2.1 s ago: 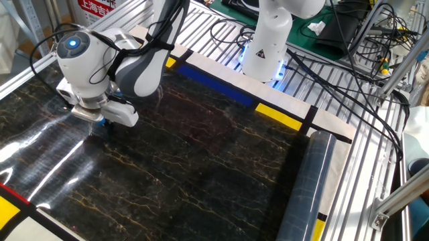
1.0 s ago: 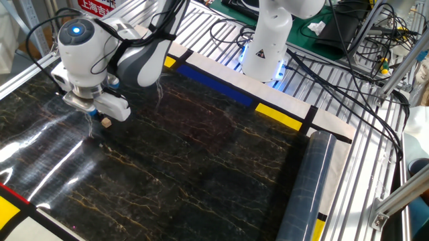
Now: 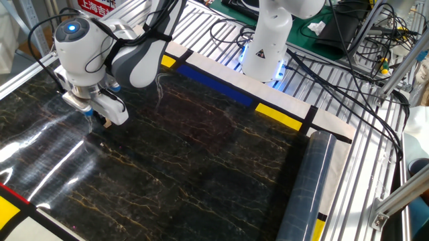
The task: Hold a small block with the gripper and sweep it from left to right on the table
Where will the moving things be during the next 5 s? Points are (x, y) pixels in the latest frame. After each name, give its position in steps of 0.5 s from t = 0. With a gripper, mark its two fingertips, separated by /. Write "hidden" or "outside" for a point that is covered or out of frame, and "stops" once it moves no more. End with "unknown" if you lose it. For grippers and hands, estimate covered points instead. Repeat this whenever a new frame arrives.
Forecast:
gripper: (103, 123)/(103, 123) (103, 123)/(103, 123) (103, 123)/(103, 123) (103, 123)/(103, 123) (98, 119)/(109, 127) (94, 121)/(114, 135) (95, 117)/(114, 132) stops

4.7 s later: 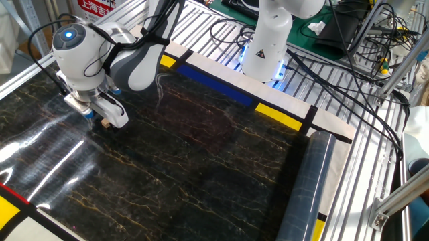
gripper: (97, 116)/(116, 131) (97, 117)/(116, 132) (97, 117)/(116, 132) (97, 117)/(116, 132) (97, 117)/(116, 132) (97, 117)/(116, 132) (106, 123)/(109, 125) (109, 120)/(112, 122) (112, 120)/(115, 123) stops

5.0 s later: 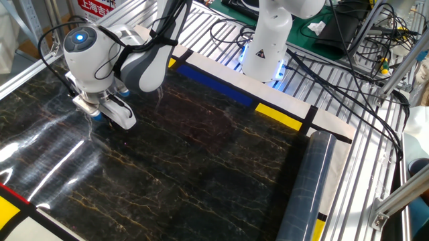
gripper: (112, 123)/(115, 126) (113, 122)/(116, 125) (113, 122)/(116, 124) (113, 122)/(116, 124) (113, 122)/(116, 124) (113, 122)/(116, 124) (113, 122)/(116, 124) (113, 122)/(116, 124) (113, 122)/(116, 124) (113, 122)/(117, 125) (108, 115)/(127, 130)

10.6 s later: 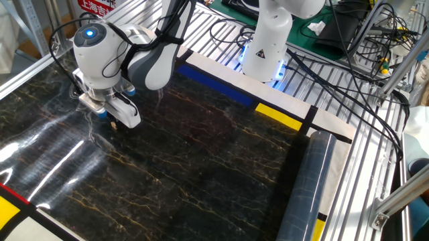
small wooden block: (115, 124) (116, 124) (117, 125) (118, 125) (120, 126) (124, 127) (126, 128) (130, 129) stops
gripper: (116, 124)/(119, 126) (116, 124)/(119, 126) (116, 124)/(120, 126) (120, 125)/(123, 127) (121, 126)/(125, 128) (125, 126)/(128, 129) (127, 127)/(130, 129) (131, 128)/(134, 130) stops

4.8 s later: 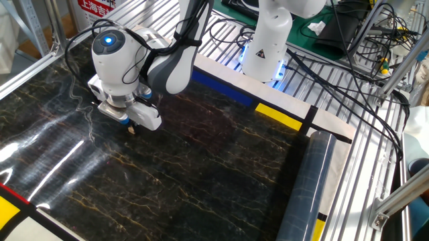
small wooden block: (132, 129) (131, 131) (131, 131) (132, 131) (136, 132) (137, 131) (134, 130) (133, 131) (134, 133) (136, 134) (143, 136)
gripper: (133, 129)/(136, 131) (132, 130)/(135, 132) (131, 130)/(135, 132) (132, 130)/(135, 132) (136, 131)/(140, 133) (137, 130)/(141, 132) (134, 129)/(138, 131) (130, 131)/(134, 133) (131, 131)/(135, 133) (138, 134)/(142, 136) (146, 136)/(149, 138)

